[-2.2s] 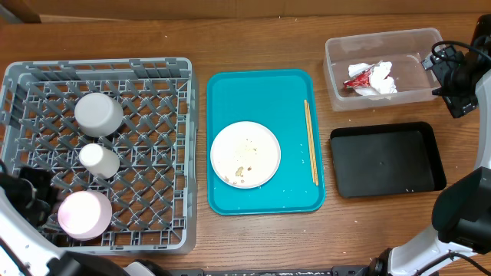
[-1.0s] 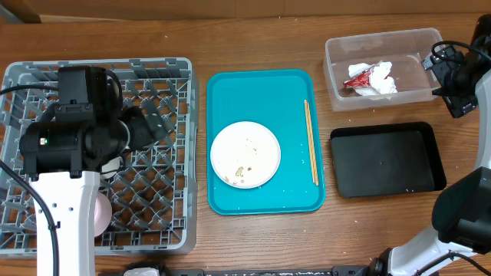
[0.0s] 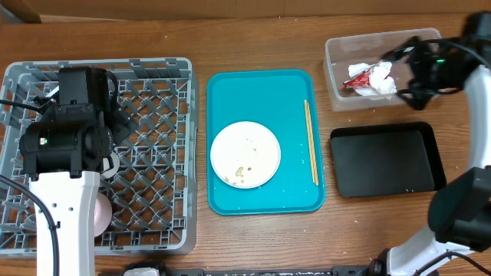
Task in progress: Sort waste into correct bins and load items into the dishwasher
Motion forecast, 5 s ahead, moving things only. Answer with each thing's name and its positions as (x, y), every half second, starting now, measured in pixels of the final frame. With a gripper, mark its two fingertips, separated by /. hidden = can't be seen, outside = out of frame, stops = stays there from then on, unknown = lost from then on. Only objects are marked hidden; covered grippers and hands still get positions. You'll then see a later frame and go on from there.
white round plate: (245, 155) (245, 155) (245, 155) (245, 155) (245, 155) (245, 155) (249, 154) (262, 150) (272, 147) stops
robot's right gripper: (373, 60)/(390, 93) (269, 121)/(295, 122) (272, 134)/(288, 135) (276, 147)/(289, 148) (279, 150)/(286, 151) (280, 149)/(287, 150) (283, 148)/(290, 149) (295, 145)/(302, 146) (303, 123)/(313, 126) (221, 124)/(255, 126) (230, 105)/(245, 113)

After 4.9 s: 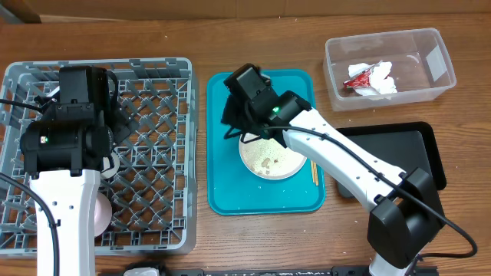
white round plate: (274, 146) (274, 146) (274, 146) (275, 148) (272, 154) (265, 162) (267, 162) (270, 161) (272, 159) (277, 157) (282, 152)
robot's right gripper: (227, 112)/(242, 118) (236, 115)/(249, 125) (245, 120)/(254, 128) (245, 128)/(251, 132) (246, 133)/(248, 134) (235, 151)/(236, 151) (236, 154)/(236, 154) (240, 156)/(240, 156) (239, 159)/(239, 159) (246, 161)/(246, 161) (247, 155)/(248, 155)

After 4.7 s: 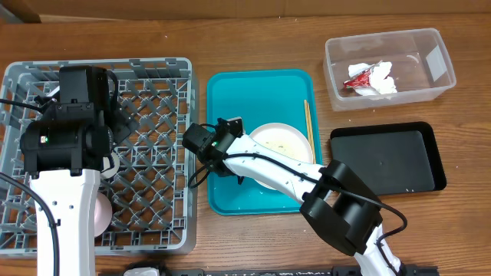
white round plate: (279, 156) (285, 150) (287, 148) (297, 146) (321, 138) (344, 133) (363, 131) (380, 130) (387, 134) (386, 135) (394, 133)
robot's right gripper: (245, 159)/(246, 159) (252, 154)/(252, 154) (254, 153)/(255, 153) (265, 152)/(265, 152) (280, 140)/(280, 140) (321, 112)/(321, 112) (351, 100)/(351, 100) (372, 95)/(372, 95) (385, 98)/(385, 98) (393, 100)/(393, 100) (399, 95)/(399, 95)

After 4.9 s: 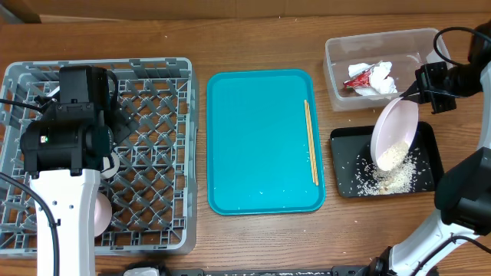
white round plate: (394, 133) (390, 131) (395, 129) (398, 128) (393, 125) (386, 120) (310, 119) (261, 126) (256, 135) (254, 140) (253, 141)
robot's right gripper: (401, 97)/(401, 97) (396, 92)/(396, 92) (408, 95)/(408, 95) (408, 94)/(408, 94) (405, 88)/(405, 89) (401, 85)/(401, 85) (301, 90)/(302, 90) (233, 111)/(233, 111) (230, 124)/(230, 124) (205, 134)/(235, 136) (287, 59)/(328, 76)

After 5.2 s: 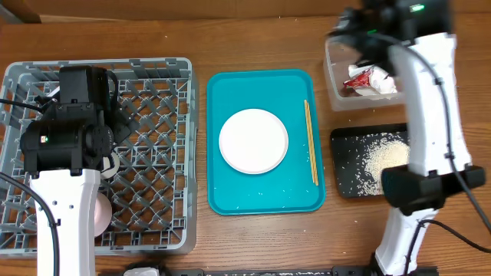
white round plate: (253, 141) (253, 141) (253, 141) (253, 141) (253, 141) (252, 142) (252, 143) (245, 141) (230, 113) (186, 88) (182, 72)
robot's left gripper: (78, 155)/(116, 122) (78, 154)/(116, 121) (163, 131)/(195, 104) (252, 148)/(288, 156) (264, 154)/(282, 166) (272, 155)/(287, 164) (276, 162)/(278, 163) (278, 157)/(278, 157) (254, 116)/(254, 116) (210, 87)/(210, 87) (192, 71)/(192, 71)
robot's right gripper: (350, 39)/(390, 62) (430, 40)/(469, 68) (436, 41)/(474, 70) stops

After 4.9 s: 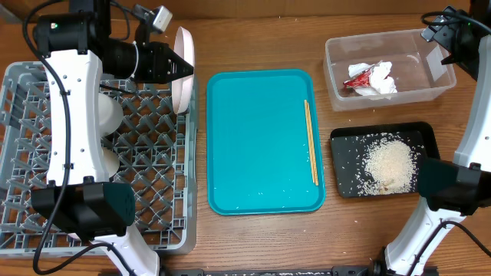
white round plate: (183, 71) (180, 77) (177, 84) (175, 89) hidden hidden hidden hidden (183, 110) stops
robot's left gripper: (192, 70)/(192, 70) (197, 82)/(197, 82) (177, 79)/(177, 79) (180, 87)/(180, 87) (173, 94)/(189, 85) (213, 82)/(226, 84) (275, 116)/(312, 127) (298, 146)/(309, 148) (303, 143)/(313, 144) (302, 135)/(310, 134) (300, 131)/(308, 130)

